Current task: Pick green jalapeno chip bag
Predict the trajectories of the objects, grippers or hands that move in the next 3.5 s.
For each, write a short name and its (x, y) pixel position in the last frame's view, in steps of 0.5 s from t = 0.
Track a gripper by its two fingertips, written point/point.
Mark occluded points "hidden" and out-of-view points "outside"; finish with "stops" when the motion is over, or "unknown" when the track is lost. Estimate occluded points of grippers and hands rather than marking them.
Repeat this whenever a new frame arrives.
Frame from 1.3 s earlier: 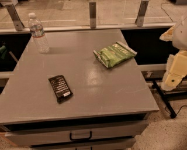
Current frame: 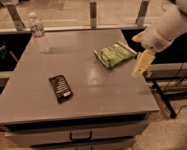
green jalapeno chip bag: (115, 54) (115, 54) (113, 54) (111, 54) (109, 54) (107, 49) (107, 35) (106, 21)
robot gripper with yellow fingers: (134, 76)/(132, 39) (123, 75)/(124, 42) (113, 72)/(116, 48) (106, 67)/(111, 52) (107, 63)/(111, 52) (107, 57)/(110, 48) (107, 40)/(111, 30) (107, 24)/(111, 13)

